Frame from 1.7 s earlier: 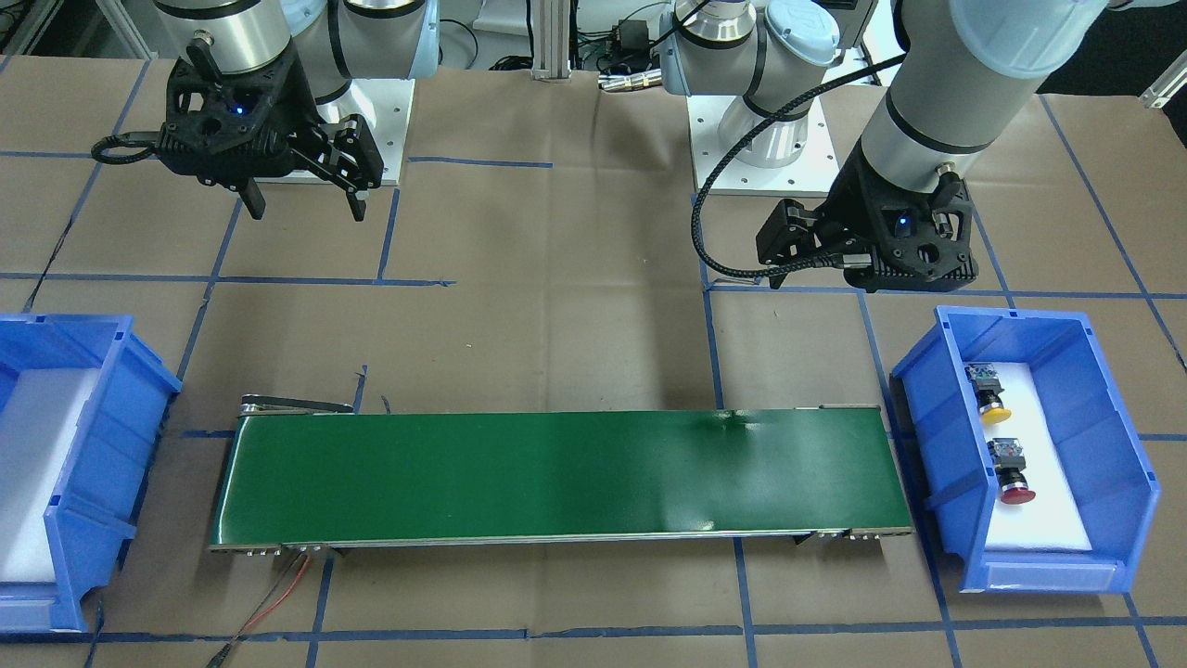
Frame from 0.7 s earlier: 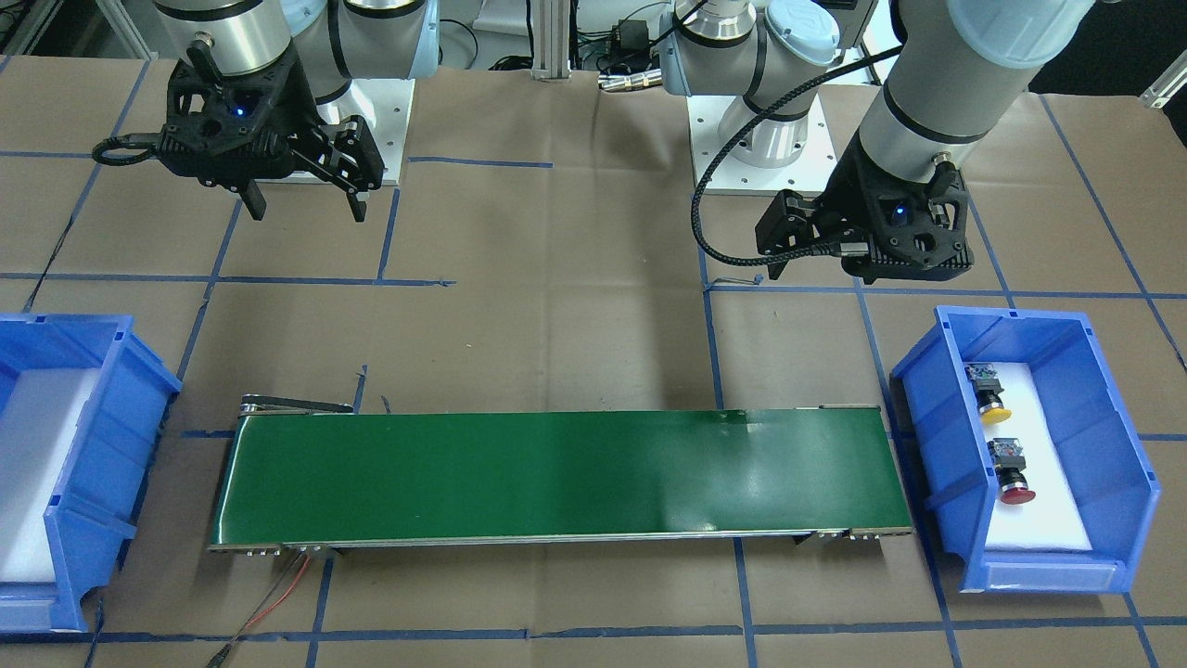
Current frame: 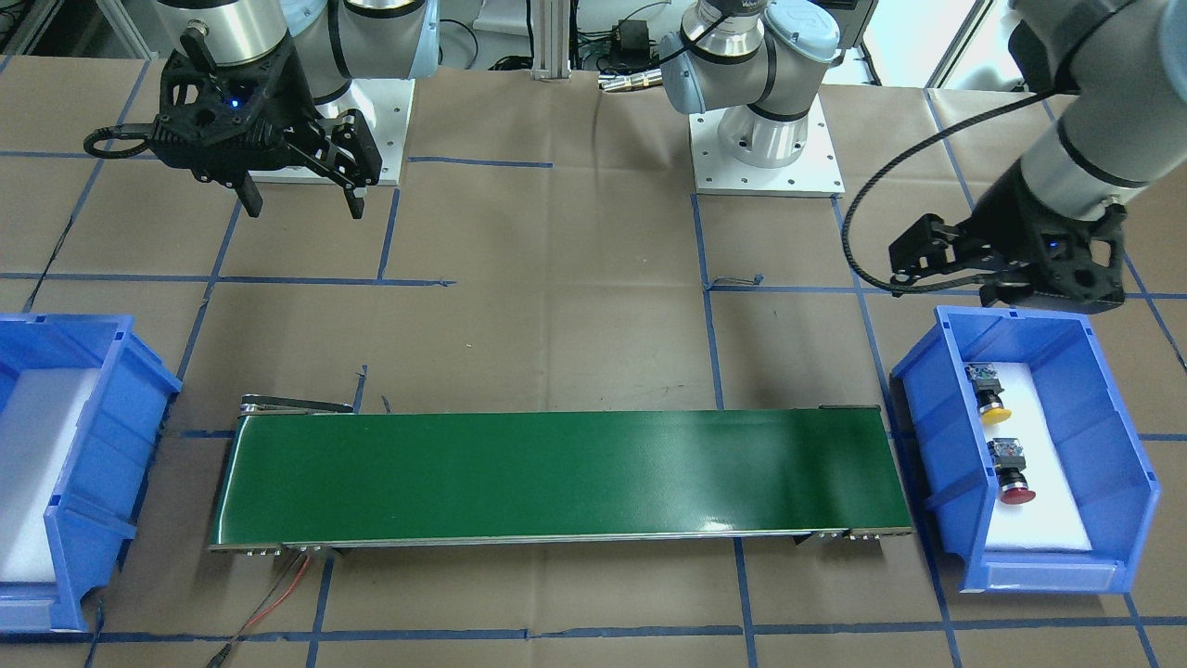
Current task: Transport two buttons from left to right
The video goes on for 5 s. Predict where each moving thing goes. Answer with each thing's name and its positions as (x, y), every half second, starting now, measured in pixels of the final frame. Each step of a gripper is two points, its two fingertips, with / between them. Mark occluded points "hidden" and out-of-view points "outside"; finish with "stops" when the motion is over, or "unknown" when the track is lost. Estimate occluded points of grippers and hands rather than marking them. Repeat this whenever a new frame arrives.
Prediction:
yellow push button: (989, 393) (989, 393) (989, 393) (989, 393) (989, 393) (990, 393) (993, 393) (998, 392) (1068, 380) (1090, 379) (981, 407)
robot's left gripper: (973, 299)/(892, 290) (1079, 307)/(1007, 298) (1100, 328)/(1030, 322) (1066, 357)/(999, 355) (1036, 388)/(974, 385) (1014, 393)/(955, 390) (1012, 393)/(957, 391) (1003, 395)/(975, 394) (1068, 385)/(1037, 384) (1115, 372)/(1081, 370) (1041, 400)/(1003, 395)

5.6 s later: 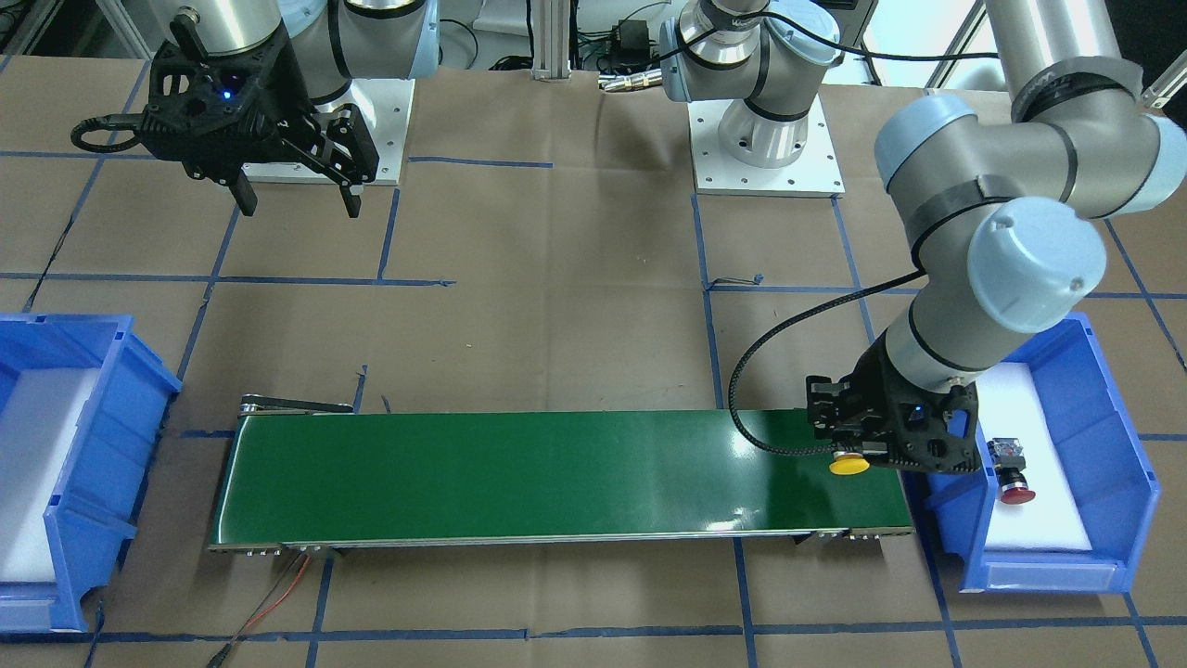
yellow push button: (846, 442) (819, 459) (796, 471) (778, 471) (761, 471) (742, 472) (723, 473) (704, 473) (684, 474) (665, 474) (646, 475)
robot's left gripper: (860, 434)/(824, 430) (819, 467)/(786, 465) (818, 467)/(779, 465) (857, 459)/(782, 456) (901, 372)/(817, 368) (950, 367)/(865, 363) (1061, 367)/(980, 357) (1114, 389)/(1037, 380) (1100, 417)/(1027, 412) (1074, 448)/(1007, 445) (1053, 462)/(988, 460)

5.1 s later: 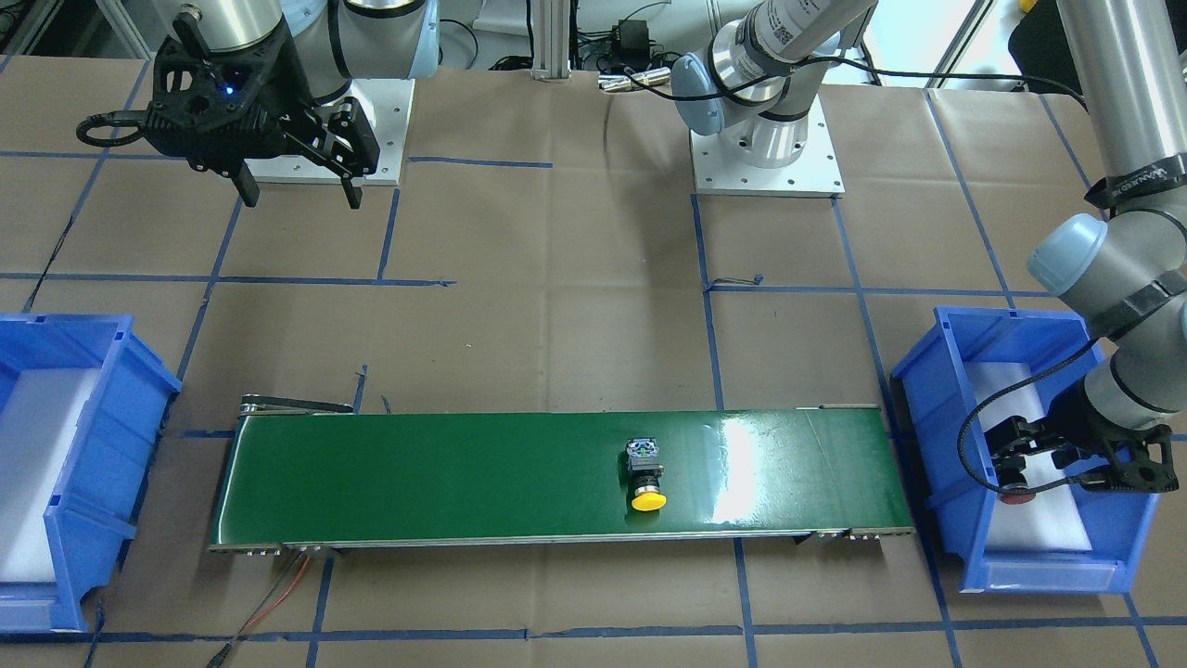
yellow push button: (644, 475) (624, 475) (604, 475) (585, 476) (566, 476) (547, 477) (527, 477) (508, 477) (489, 479) (470, 479) (452, 479)
red push button: (1011, 471) (1022, 472) (1034, 472) (1064, 447) (1095, 422) (1090, 406) (959, 419) (880, 438) (845, 464) (832, 469) (822, 470)
robot's left gripper: (1052, 463)/(987, 462) (1049, 471)/(986, 470) (1038, 478)/(1003, 478) (1057, 477)/(1027, 477) (1120, 419)/(1087, 417) (1103, 407)/(1068, 403) (963, 422)/(927, 418) (873, 431)/(840, 428) (854, 465)/(823, 462) (842, 468)/(812, 464) (863, 473)/(811, 468)
robot's right gripper: (353, 203)/(260, 201) (353, 204)/(260, 202) (353, 204)/(259, 202) (352, 201)/(258, 199) (351, 199)/(258, 197) (351, 200)/(258, 197) (351, 201)/(258, 198) (350, 202)/(257, 199) (351, 200)/(257, 197) (351, 202)/(258, 199) (352, 238)/(260, 236)

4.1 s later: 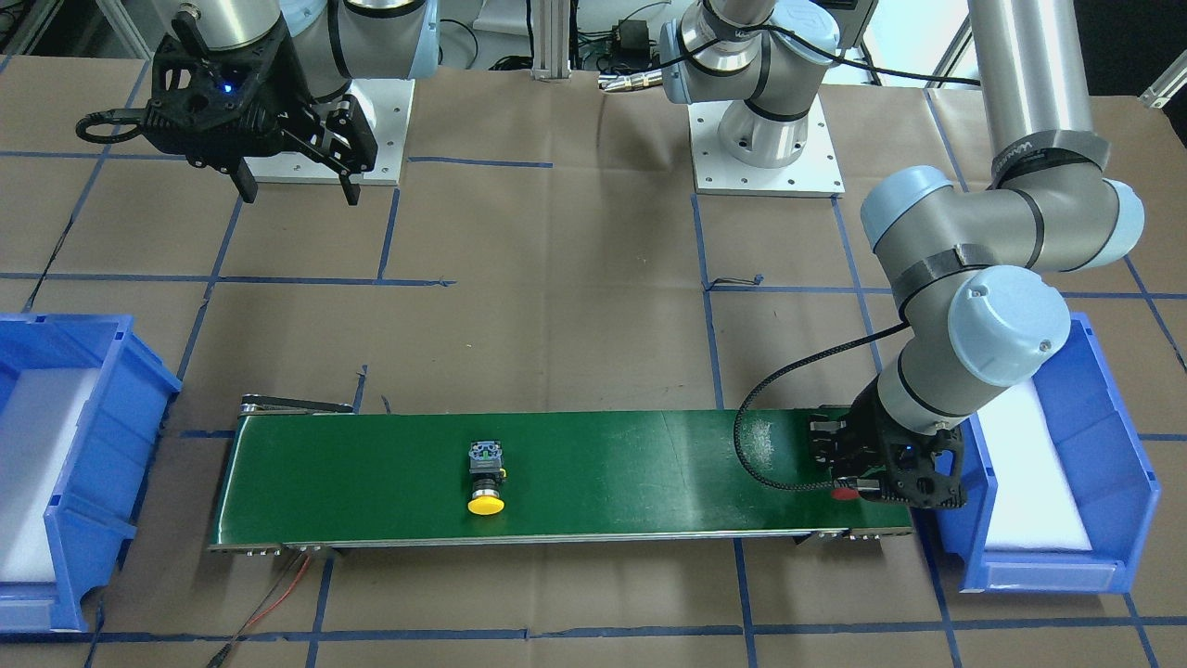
yellow push button: (486, 479) (467, 479) (449, 479) (430, 479) (411, 480) (392, 481) (371, 482) (329, 482) (304, 482) hidden hidden
red push button: (840, 468) (830, 469) (820, 470) (809, 471) (791, 472) (773, 473) (755, 473) (736, 473) (718, 473) (699, 473) (681, 474)
robot's left gripper: (852, 467)/(821, 463) (842, 467)/(811, 463) (871, 474)/(813, 468) (916, 429)/(834, 421) (903, 328)/(816, 323) (864, 296)/(780, 294) (861, 288)/(776, 285) stops
robot's right gripper: (351, 200)/(258, 197) (350, 203)/(257, 200) (354, 258)/(263, 256) (367, 355)/(278, 355) (382, 450)/(297, 450) (393, 461)/(312, 461) (403, 468)/(326, 468) (386, 474)/(339, 474) (262, 448)/(221, 447) (30, 369)/outside (17, 370)/outside

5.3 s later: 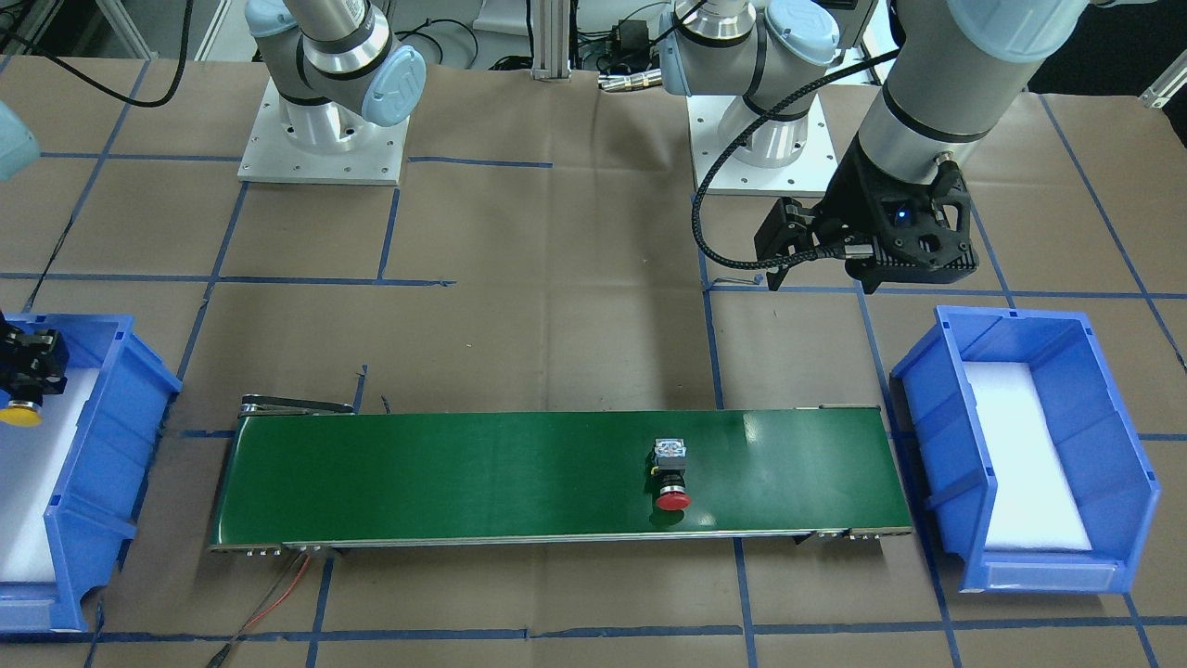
yellow push button: (26, 393) (39, 413) (48, 427) stops
red push button: (670, 475) (650, 475) (630, 475) (612, 477) (592, 477) (573, 477) (553, 477) (533, 477) (513, 479) (492, 479) (472, 479)
robot's right gripper: (58, 387)/(20, 388) (83, 407)/(49, 409) (82, 415)/(19, 418) (31, 398)/outside (81, 376)/outside (378, 387)/(285, 384) (488, 428)/(403, 421) (387, 454)/(299, 444) (338, 447)/(247, 438) stops

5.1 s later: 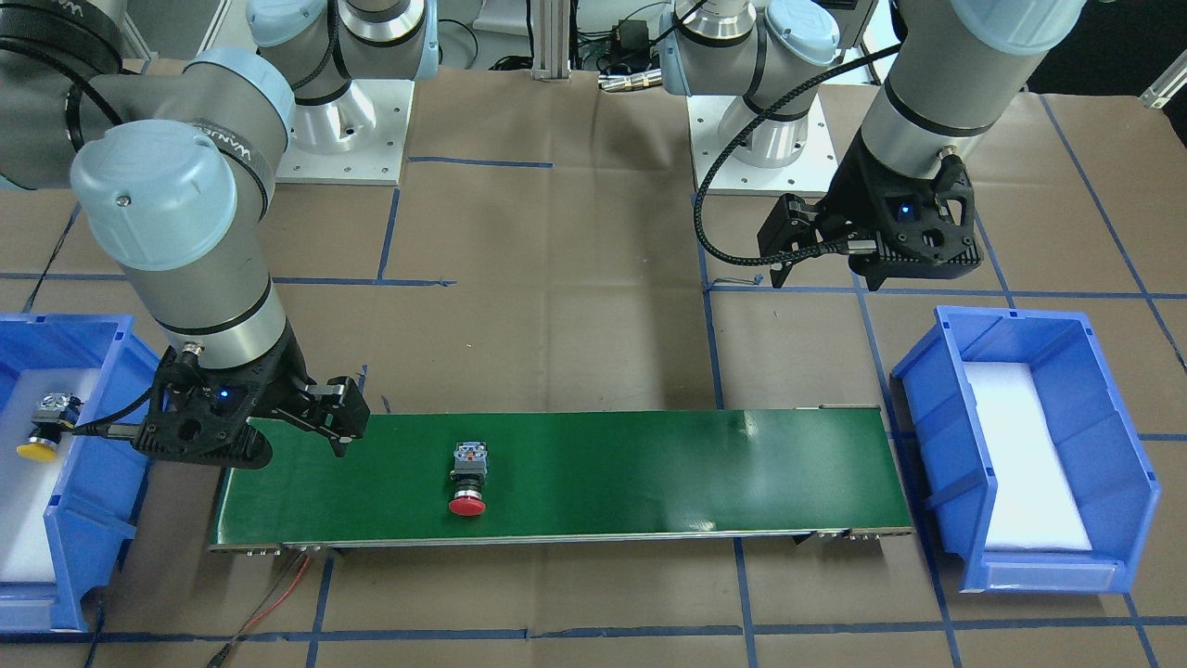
red push button: (469, 479) (449, 479) (428, 480) (408, 481) (388, 483) (368, 485) (290, 483) (180, 478) (83, 473) hidden hidden
robot's right gripper: (338, 445)/(247, 436) (342, 444)/(251, 435) (358, 446)/(270, 438) (384, 460)/(304, 451) (424, 459)/(347, 452) (413, 457)/(339, 451) (384, 463)/(326, 458) (316, 480)/(280, 480) (76, 442)/(32, 441) outside outside

